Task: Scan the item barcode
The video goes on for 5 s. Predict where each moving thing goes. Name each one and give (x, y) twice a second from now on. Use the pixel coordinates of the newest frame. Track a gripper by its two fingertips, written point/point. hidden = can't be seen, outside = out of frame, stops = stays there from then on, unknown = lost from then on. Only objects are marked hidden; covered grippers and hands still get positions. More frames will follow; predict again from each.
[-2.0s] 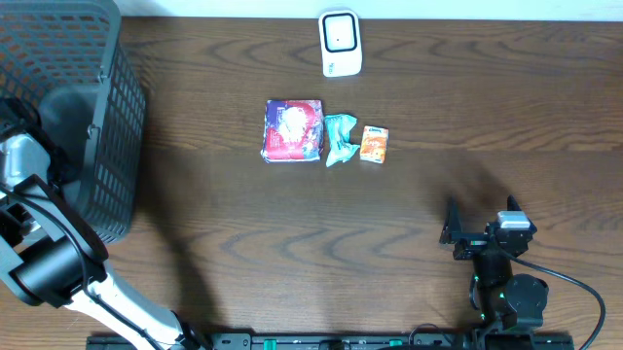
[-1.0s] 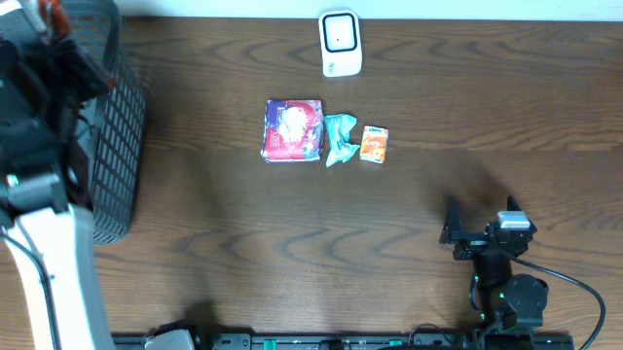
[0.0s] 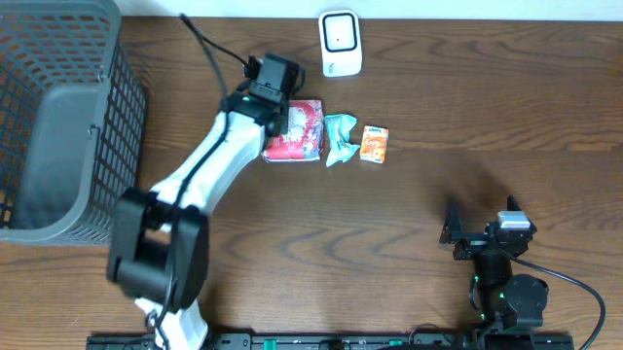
left gripper: (247, 115)/(267, 121) (245, 115)/(269, 122) (231, 112)/(268, 123) (214, 110)/(263, 124) (214, 112)/(264, 126) stops
right gripper: (452, 197)/(511, 196) (452, 197)/(511, 196) (452, 197)/(511, 196) (452, 197)/(511, 196) (452, 197)/(511, 196) (452, 197)/(511, 196) (452, 197)/(511, 196) (452, 197)/(511, 196) (452, 197)/(511, 196) (447, 200)/(503, 196) (435, 214)/(478, 194)

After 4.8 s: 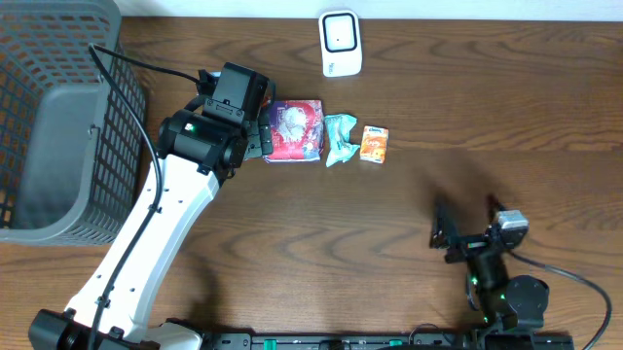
right gripper: (439, 203)/(491, 194) (428, 230)/(460, 193) (416, 198)/(443, 179) (403, 157)/(428, 163) (372, 137)/(391, 141) (369, 134)/(391, 137) (367, 138)/(390, 137) (365, 145)/(388, 141) (363, 152)/(386, 145) (371, 141)/(392, 138) (377, 130)/(388, 131)

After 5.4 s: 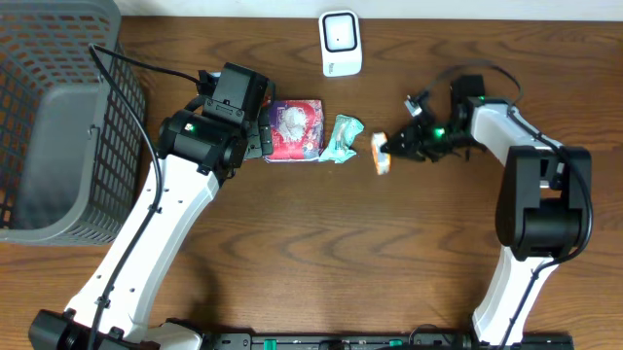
small orange tissue pack: (381, 153) (393, 159) (395, 160) (380, 167) (386, 164) (393, 155) (394, 109) hidden hidden hidden hidden
right gripper: (382, 148)/(389, 152) (409, 143)/(424, 150) (396, 154)/(413, 161) (377, 168)/(388, 171) (385, 165)/(391, 169) (393, 156)/(397, 159) (392, 109)/(399, 112) (372, 47)/(387, 47) (350, 41)/(368, 41) (443, 57)/(461, 57) (535, 74)/(554, 74)

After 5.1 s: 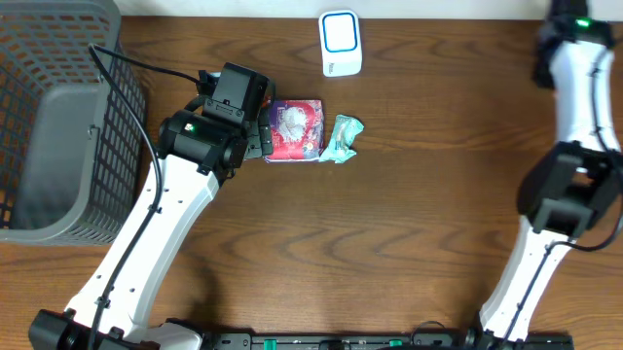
small orange tissue pack: hidden (605, 131) hidden (618, 158) stops
teal packet: (342, 139) (342, 139) (342, 139) (342, 139) (342, 139) (342, 139) (342, 140) (344, 140) (348, 140) (370, 133) (389, 128)
right gripper: (547, 76)/(567, 76) (571, 108)/(602, 118) (496, 55)/(531, 73) (375, 119)/(402, 128) (353, 128)/(378, 135) (337, 133)/(362, 137) (333, 136)/(357, 139) (334, 139)/(355, 141) (338, 141)/(356, 141) (366, 132)/(375, 135) (388, 126)/(393, 131)

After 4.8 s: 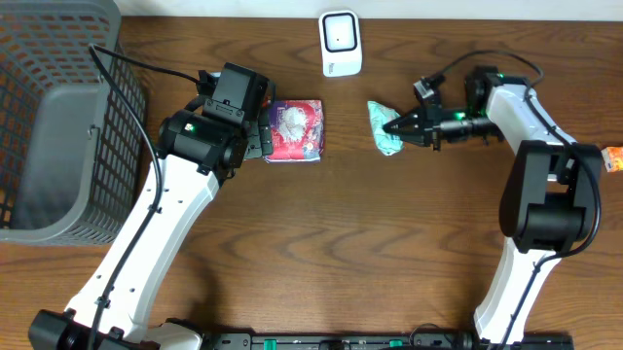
teal packet: (386, 128) (393, 131) (393, 141) (393, 143) (391, 143) (376, 138) (361, 102) (346, 37) (339, 18) (389, 37) (470, 58)
right gripper: (384, 126)/(388, 131) (395, 128)/(400, 135) (401, 134)/(407, 144) (401, 136)/(406, 145) (398, 136)/(404, 145) (376, 133)/(384, 140) (358, 99)/(366, 108) (343, 40)/(349, 52) (341, 19)/(344, 32) (390, 36)/(395, 47) (473, 52)/(481, 63)

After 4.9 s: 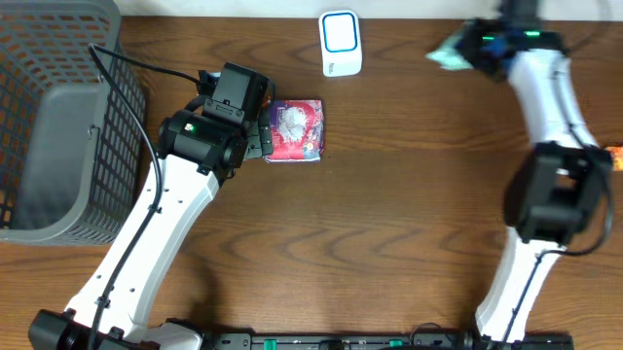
teal packet: (453, 51) (541, 90) (593, 129) (602, 137) stops
pink and purple square pack: (293, 130) (293, 130) (293, 130) (293, 130) (293, 130) (293, 130) (293, 130) (293, 130) (305, 132) (358, 132) (420, 111)
right gripper: (458, 45)/(464, 55) (537, 80)/(548, 92) (563, 93)/(588, 116) (513, 70)/(549, 107) (426, 67)/(468, 96) (360, 85)/(401, 102) (315, 107)/(352, 116) (293, 129)/(327, 136) (312, 133)/(328, 137) (356, 130)/(371, 132) (391, 122)/(407, 121)

